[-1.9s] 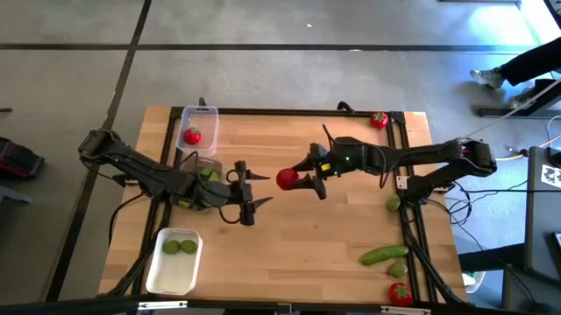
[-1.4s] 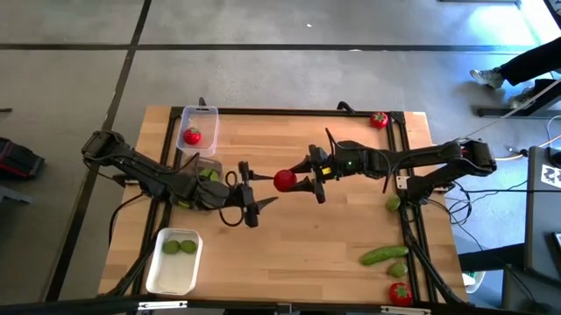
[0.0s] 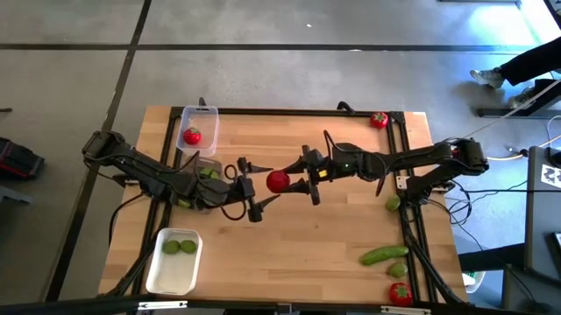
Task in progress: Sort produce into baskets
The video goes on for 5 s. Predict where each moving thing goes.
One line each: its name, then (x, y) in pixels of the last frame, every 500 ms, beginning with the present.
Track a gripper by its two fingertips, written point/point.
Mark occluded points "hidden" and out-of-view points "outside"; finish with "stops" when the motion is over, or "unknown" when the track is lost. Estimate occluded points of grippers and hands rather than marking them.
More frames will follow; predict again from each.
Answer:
red tomato: (278, 182) (278, 183) (263, 175) (227, 143) (209, 132) hidden hidden (205, 143) hidden hidden hidden
robot's left gripper: (274, 171)/(280, 195) (276, 176)/(280, 193) (261, 167)/(267, 184) (222, 137)/(233, 149) (200, 130)/(214, 136) (192, 130)/(207, 136) (193, 132)/(208, 139) (196, 129)/(212, 138) (216, 139)/(231, 151) (220, 148)/(234, 160) (220, 148)/(234, 160)
robot's right gripper: (282, 184)/(280, 173) (282, 185)/(280, 173) (306, 182)/(308, 166) (317, 178)/(324, 164) (316, 185)/(323, 171) (315, 187)/(321, 174) (315, 187)/(321, 174) (313, 187)/(319, 174) (332, 165)/(341, 151) (356, 137)/(367, 125) (364, 122)/(377, 111)

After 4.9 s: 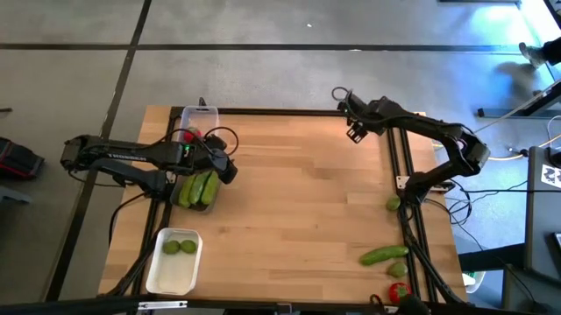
robot's right gripper: (363, 124)/(375, 113) (369, 118)/(386, 107) (371, 120)/(386, 107) (371, 120)/(386, 109) (369, 127)/(384, 117) (371, 128)/(382, 121) (372, 128)/(386, 117) (371, 129)/(387, 117) (373, 128)/(388, 116) (376, 132)/(390, 119) (378, 130)/(386, 123)

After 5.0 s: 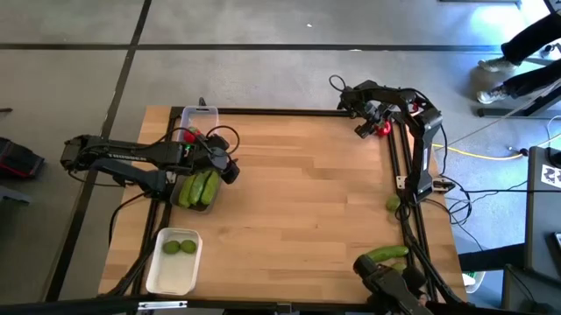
red tomato: (382, 128) (370, 126) (335, 129) (294, 152) (283, 161) (275, 169) (270, 174) hidden hidden hidden hidden
robot's left gripper: (224, 147)/(237, 160) (235, 146)/(246, 162) (244, 150)/(253, 168) (261, 159)/(267, 179) (267, 160)/(273, 182) (268, 164)/(273, 184) (268, 165)/(273, 182) (255, 149)/(264, 164) (224, 129)/(237, 138) (205, 118)/(220, 124) (197, 119)/(212, 123)
robot's right gripper: (378, 131)/(386, 123) (369, 128)/(377, 122) (330, 131)/(337, 126) (291, 155)/(293, 147) (273, 176)/(272, 166) (267, 181)/(267, 171) (289, 182)/(289, 167) (322, 159)/(331, 143) (322, 165)/(330, 150) stops

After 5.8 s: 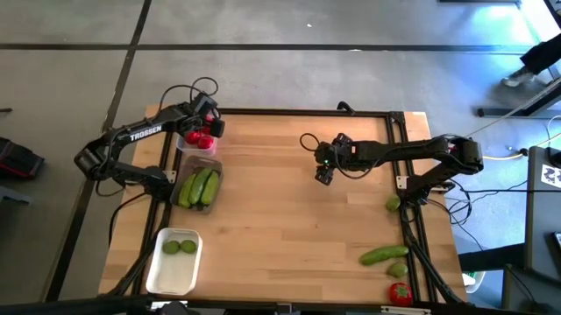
green cucumber: (384, 255) (384, 255) (384, 255) (384, 255) (384, 255) (384, 255) (384, 255) hidden hidden (327, 212) (316, 204)
robot's left gripper: (195, 118)/(213, 125) (209, 112)/(227, 121) (238, 137)/(249, 154) (245, 164)/(253, 182) (248, 171)/(254, 191) (248, 172)/(254, 192) (248, 170)/(255, 190) (248, 167)/(254, 188) (254, 172)/(259, 194) (276, 178)/(278, 199) (291, 186)/(293, 206)
robot's right gripper: (318, 165)/(327, 150) (316, 164)/(325, 149) (320, 178)/(327, 162) (343, 212)/(347, 194) (371, 257)/(373, 238) (377, 257)/(380, 237) (377, 250)/(378, 241) (368, 240)/(368, 237) (346, 219)/(347, 216) (321, 210)/(322, 207) (310, 202)/(311, 199)

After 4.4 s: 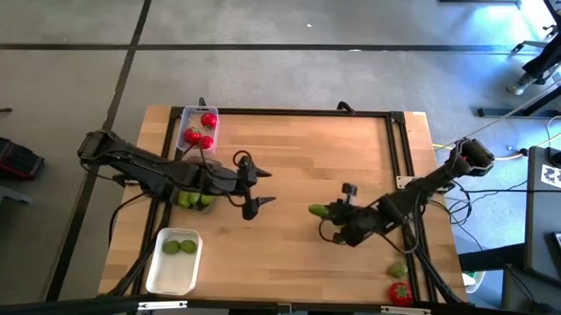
green cucumber: (330, 214) (319, 205) (314, 204) (313, 203) (286, 197) (231, 181) (208, 183) stops
robot's left gripper: (271, 176)/(275, 198) (288, 185)/(290, 205) (300, 188)/(302, 207) (302, 196)/(302, 204) (287, 192)/(288, 200) (234, 173)/(237, 180) (197, 174)/(202, 179) (196, 171)/(202, 176) (193, 162)/(204, 171) (199, 170)/(206, 180) (200, 176)/(205, 181)
robot's right gripper: (325, 212)/(325, 209) (312, 203)/(313, 199) (307, 202)/(308, 199) (305, 203)/(306, 199) (324, 219)/(326, 205) (330, 215)/(333, 201) stops

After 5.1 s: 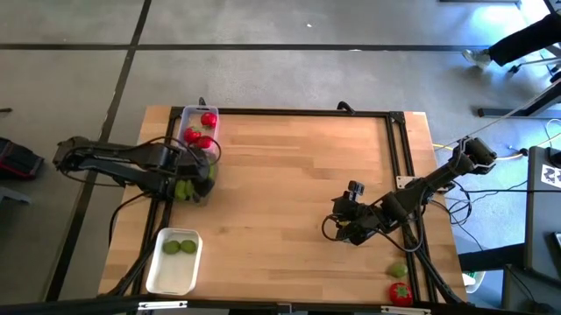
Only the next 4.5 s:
green lime: hidden hidden hidden hidden hidden (393, 201) hidden hidden hidden (280, 189)
robot's left gripper: (200, 171)/(205, 176) (212, 166)/(217, 171) (241, 178)/(244, 184) (244, 185)/(246, 192) (244, 185)/(246, 192) (244, 185)/(246, 192) (245, 185)/(246, 192) (247, 180)/(250, 195) (261, 177)/(261, 198) (274, 184)/(274, 206)
robot's right gripper: (329, 215)/(333, 202) (328, 215)/(331, 202) (366, 201)/(370, 189) (385, 204)/(390, 192) (389, 207)/(393, 192) (394, 207)/(395, 192) (394, 201)/(394, 196) (350, 189)/(351, 184) (306, 185)/(308, 180) (285, 190)/(285, 184)

